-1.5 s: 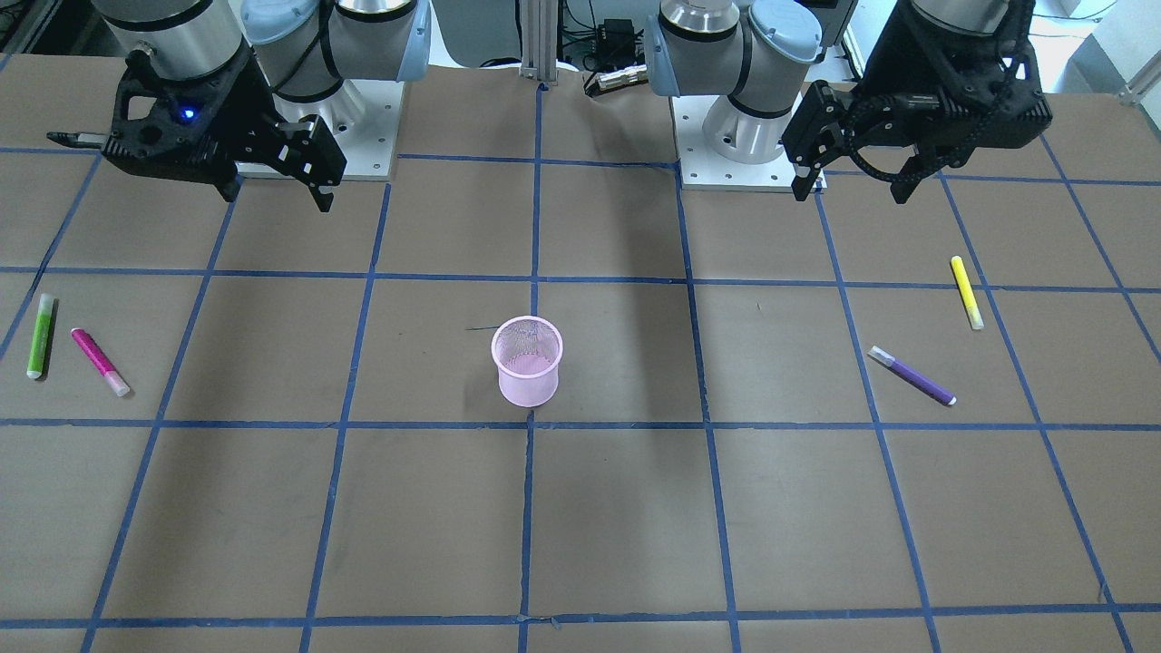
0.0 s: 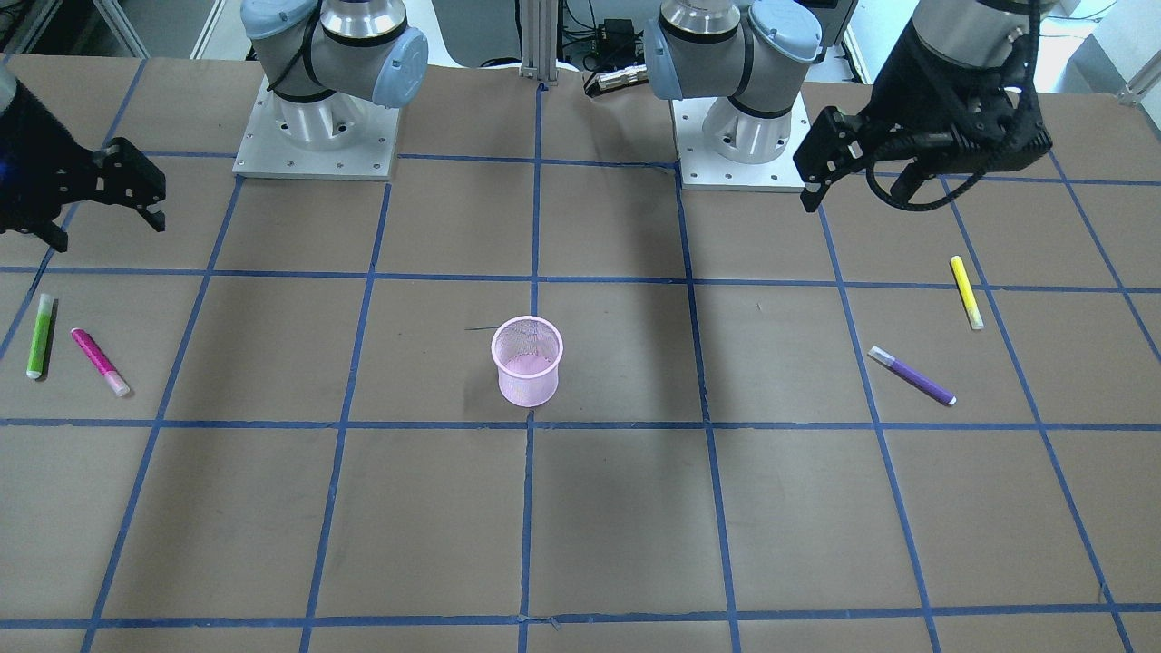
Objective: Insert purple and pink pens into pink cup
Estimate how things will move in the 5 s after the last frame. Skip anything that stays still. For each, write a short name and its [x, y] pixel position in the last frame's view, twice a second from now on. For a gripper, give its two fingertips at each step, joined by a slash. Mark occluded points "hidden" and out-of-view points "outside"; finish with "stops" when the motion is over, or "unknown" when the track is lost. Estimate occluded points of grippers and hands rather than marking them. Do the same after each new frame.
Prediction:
pink pen: [100, 361] [100, 361] [100, 361] [100, 361] [100, 361] [99, 359] [98, 357] [96, 354] [57, 350] [54, 353] [185, 364]
robot's left gripper: [891, 200]/[809, 205] [934, 248]/[875, 269] [951, 280]/[911, 314] [967, 309]/[937, 347] [963, 334]/[936, 374] [948, 343]/[925, 385] [939, 353]/[920, 398] [938, 359]/[920, 402] [938, 365]/[921, 405] [936, 369]/[921, 404] [933, 381]/[926, 396]
robot's right gripper: [163, 226]/[72, 244] [81, 267]/outside [57, 299]/outside [90, 303]/[28, 347] [102, 321]/[44, 363] [103, 326]/[53, 363] [98, 331]/[66, 356] [84, 335]/[74, 343] [45, 324]/[33, 332] [23, 322]/[10, 332] [131, 324]/[119, 335]

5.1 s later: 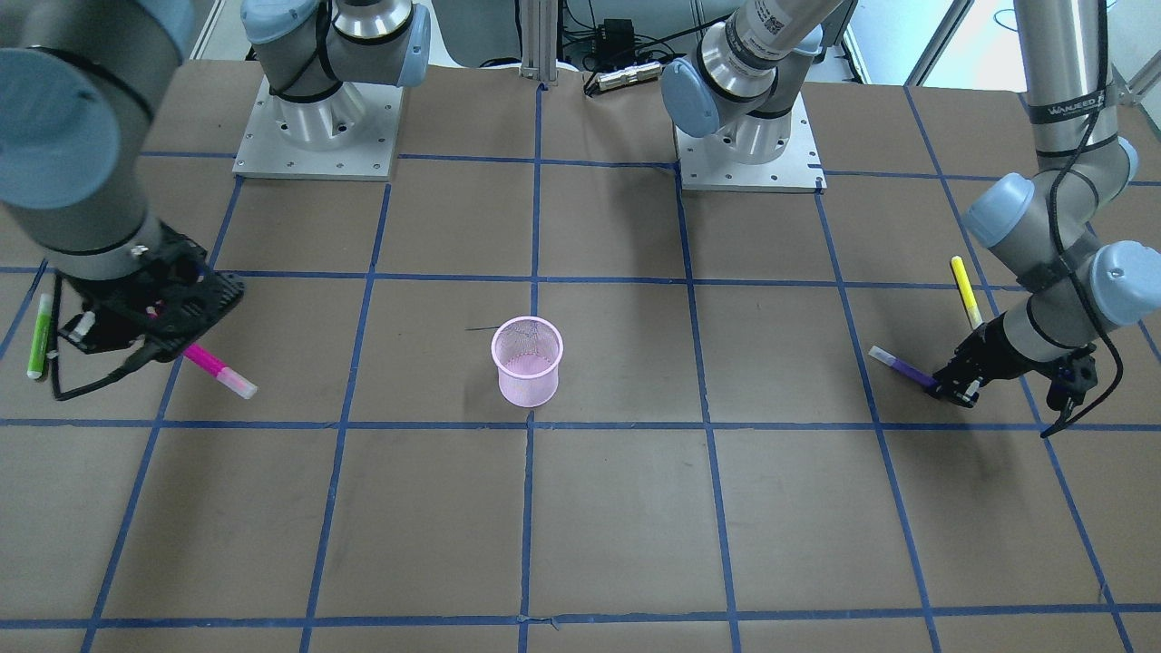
pink pen: [214, 366] [305, 348] [397, 330] [452, 322] [475, 323] [497, 324] [513, 342] [522, 355] stops
purple pen: [912, 375] [912, 375] [912, 375] [912, 375] [912, 375] [912, 375] [919, 369] [901, 360] [838, 348] [776, 337] [670, 317]
robot's left gripper: [935, 383]/[929, 397] [949, 388]/[944, 400] [946, 383]/[939, 397] [940, 379]/[929, 402] [935, 382]/[925, 402] [930, 387]/[926, 396] [936, 384]/[932, 393] [944, 375]/[939, 383] [911, 365]/[905, 374] [809, 348]/[802, 357] [698, 322]/[690, 332]
robot's right gripper: [169, 323]/[156, 334] [299, 305]/[289, 315] [383, 300]/[377, 310] [439, 298]/[435, 307] [462, 298]/[459, 307] [469, 301]/[467, 311] [495, 305]/[489, 331] [466, 288]/[446, 339] [320, 270]/[247, 318] [268, 266]/[171, 290] [309, 271]/[218, 276]

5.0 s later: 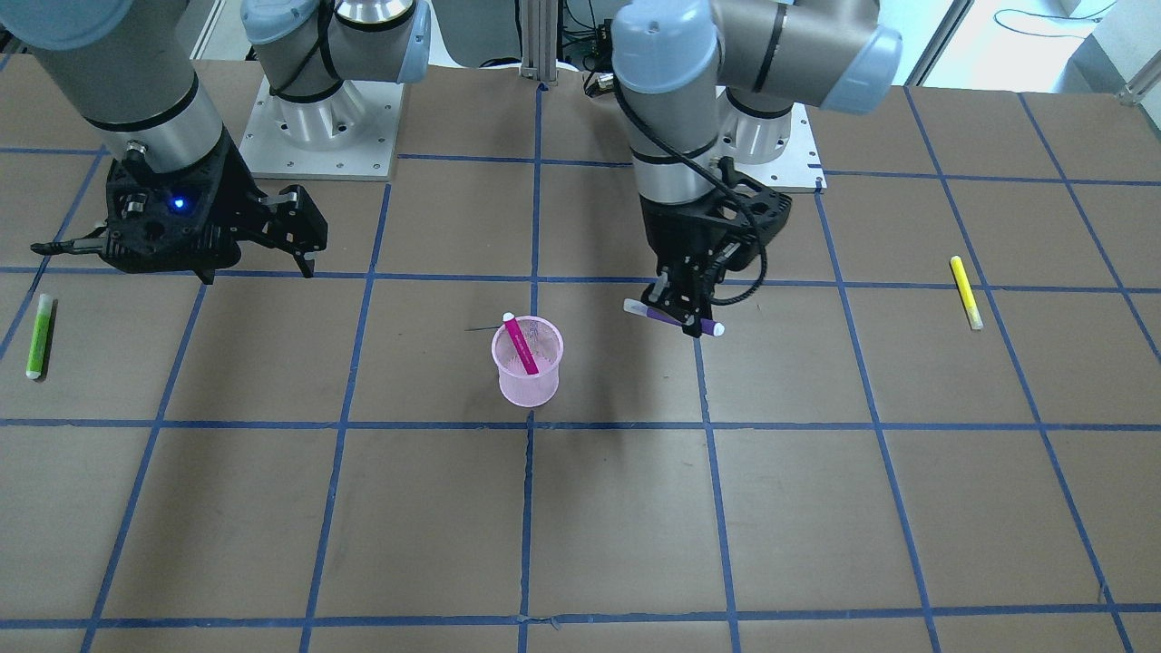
purple pen: [673, 317] [624, 309] [578, 301] [567, 297] [556, 305] [548, 316] [548, 325] [546, 333] [541, 347] [536, 361] [535, 363]
robot's left gripper: [704, 325]/[696, 334] [643, 296]/[634, 304] [600, 302]/[590, 310] [583, 293]/[572, 301] [567, 301]/[556, 309] [564, 316]/[553, 324] [565, 321]/[554, 329] [563, 328]/[552, 336] [575, 318]/[545, 341] [586, 288]/[525, 332] [609, 277]/[543, 313]
robot's right gripper: [306, 270]/[215, 276] [307, 268]/[217, 268] [281, 254]/[187, 245] [301, 246]/[211, 238] [314, 242]/[227, 236] [317, 245]/[230, 239] [317, 246]/[230, 240] [315, 246]/[229, 240] stops

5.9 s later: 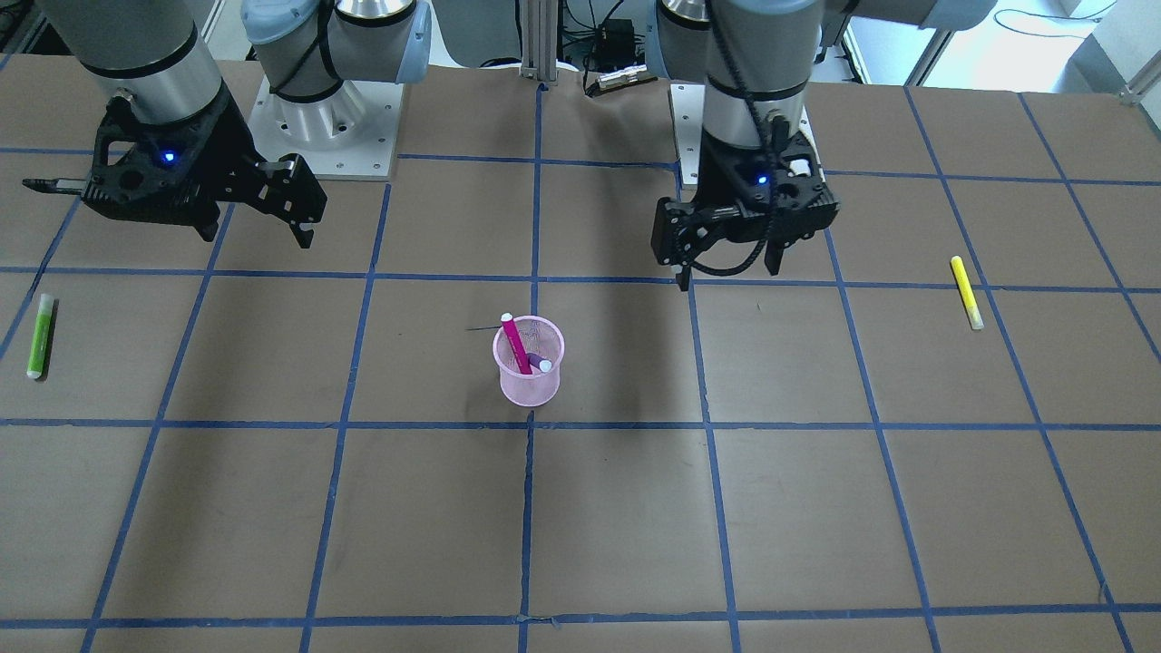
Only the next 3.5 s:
robot's left gripper: [765, 272]/[684, 286] [856, 194]/[767, 208] [864, 199]/[770, 191] [867, 215]/[779, 209] [889, 199]/[794, 205] [895, 213]/[797, 214] [883, 218]/[787, 214] [877, 211]/[783, 207]

